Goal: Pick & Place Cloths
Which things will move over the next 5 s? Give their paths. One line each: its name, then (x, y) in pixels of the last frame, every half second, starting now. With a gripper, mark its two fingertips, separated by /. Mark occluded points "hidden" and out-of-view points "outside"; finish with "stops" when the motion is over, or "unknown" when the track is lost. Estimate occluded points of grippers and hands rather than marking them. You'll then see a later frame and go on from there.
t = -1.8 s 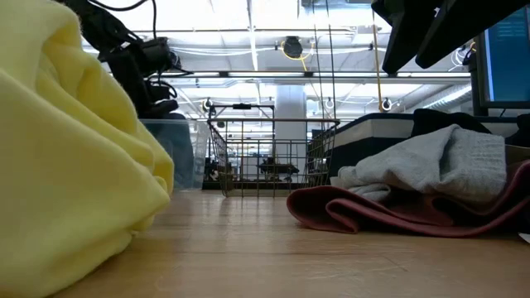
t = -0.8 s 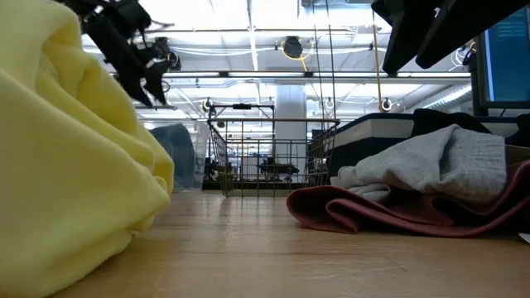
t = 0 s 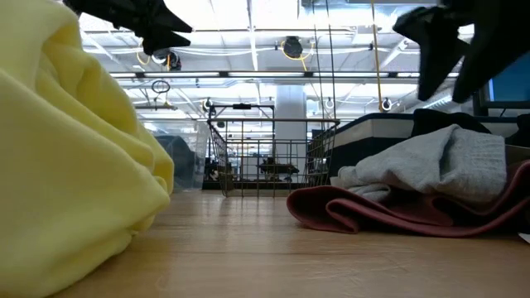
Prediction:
black sock: (465, 131) (465, 131) (465, 134) (465, 138) (465, 139) (465, 139) (465, 139) (467, 142) (470, 145) (481, 123) (492, 101)
black garment: (523, 145) (523, 145) (523, 148) (523, 149) (523, 149) (523, 149) (523, 149) (523, 149) (523, 149) (508, 149) (494, 149)
gray pants with tag: (431, 167) (431, 167) (431, 167) (431, 167) (431, 167) (431, 167) (431, 167) (431, 167) (431, 168) (416, 163) (400, 159)
maroon garment: (422, 207) (422, 207) (422, 207) (422, 207) (422, 207) (422, 207) (422, 207) (422, 207) (422, 207) (415, 206) (407, 204)
robot's left gripper: (191, 44)/(192, 32) (191, 44)/(192, 31) (191, 44)/(192, 32) (191, 44)/(192, 32) (191, 44)/(192, 32) (191, 44)/(192, 32) (191, 45)/(192, 33) (191, 45)/(192, 33) (191, 45)/(192, 32) (194, 41)/(194, 27) (196, 35)/(195, 20)
robot's right gripper: (457, 114)/(427, 111) (523, 128)/(487, 126) outside/(518, 129) outside outside outside outside outside outside outside outside

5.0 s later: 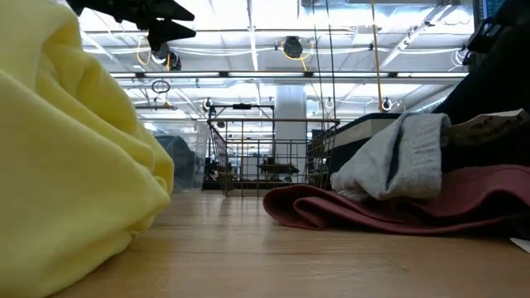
black sock: (492, 101) (492, 85) (485, 62) (481, 50) (481, 49) (482, 50) (444, 41) (406, 33) (368, 25) (318, 8) (289, 19)
black garment: (494, 149) (492, 145) (489, 135) (488, 129) (489, 131) (490, 135) (494, 141) (498, 147) (502, 152) stops
gray pants with tag: (400, 159) (396, 158) (393, 158) (393, 165) (394, 169) (396, 172) (398, 174) (400, 175) stops
robot's left gripper: (196, 35)/(195, 20) (198, 32)/(195, 16) (198, 31)/(195, 15) (197, 32)/(195, 16) (196, 36)/(193, 20) (205, 58)/(203, 43) (214, 69)/(213, 56) (220, 57)/(218, 41) outside outside outside

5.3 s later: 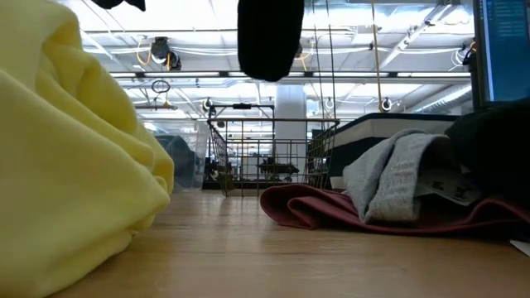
black sock: (271, 25) (265, 35) (269, 37) (270, 33) (265, 29) (267, 27) (268, 29) (272, 31) (266, 24) (258, 15) (249, 23)
robot's left gripper: outside outside outside (280, 11)/outside (273, 6)/outside (272, 3)/outside outside (273, 2)/(273, 2) outside outside outside

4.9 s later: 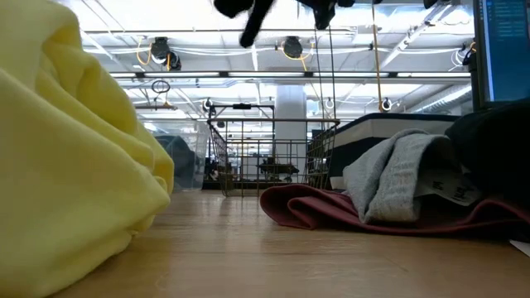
black sock: (252, 8) (232, 35) (202, 35) (177, 38) (178, 60) (169, 84) (170, 100) (169, 117) (166, 132) (163, 141) (162, 148)
robot's left gripper: outside outside outside outside (179, 5)/(179, 5) (170, 25)/(170, 25) (171, 48)/(171, 48) (172, 72)/(172, 72) (166, 93)/(166, 93) (154, 107)/(154, 107) (138, 119)/(138, 119)
robot's right gripper: outside outside outside outside/(367, 2) outside outside (508, 7)/(507, 7) outside outside stops

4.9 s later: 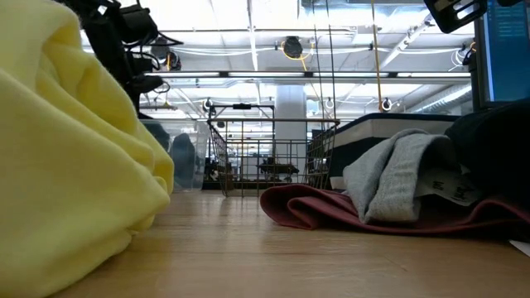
black garment: (502, 152) (502, 152) (502, 152) (502, 152) (502, 152) (502, 152) (502, 152) (501, 154) (500, 157) (499, 160) (489, 123)
robot's left gripper: (138, 118)/(138, 118) (141, 132)/(141, 132) (146, 135)/(152, 136) (144, 122)/(159, 122) (153, 87)/(168, 83) (181, 61)/(190, 54) (183, 58)/(193, 50) (183, 58)/(193, 50) (183, 58)/(193, 50) (183, 58)/(193, 50) (187, 55)/(196, 46)
robot's right gripper: outside outside outside outside outside (511, 20)/(506, 22) outside outside/(528, 105) outside/(513, 171) outside (486, 86)/(486, 86)

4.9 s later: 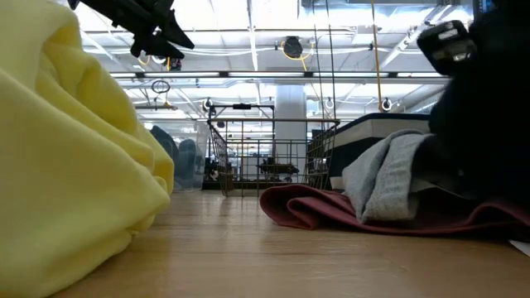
black garment: (492, 132) (476, 87) (363, 29) (355, 29) (348, 29) (331, 30) (306, 33) (286, 35) (291, 35) (336, 37) (333, 33)
robot's left gripper: (185, 57)/(195, 48) (194, 46)/(201, 35) (211, 12)/outside outside outside outside outside outside outside outside outside
robot's right gripper: (502, 119)/(501, 119) outside outside outside outside outside outside outside outside outside outside

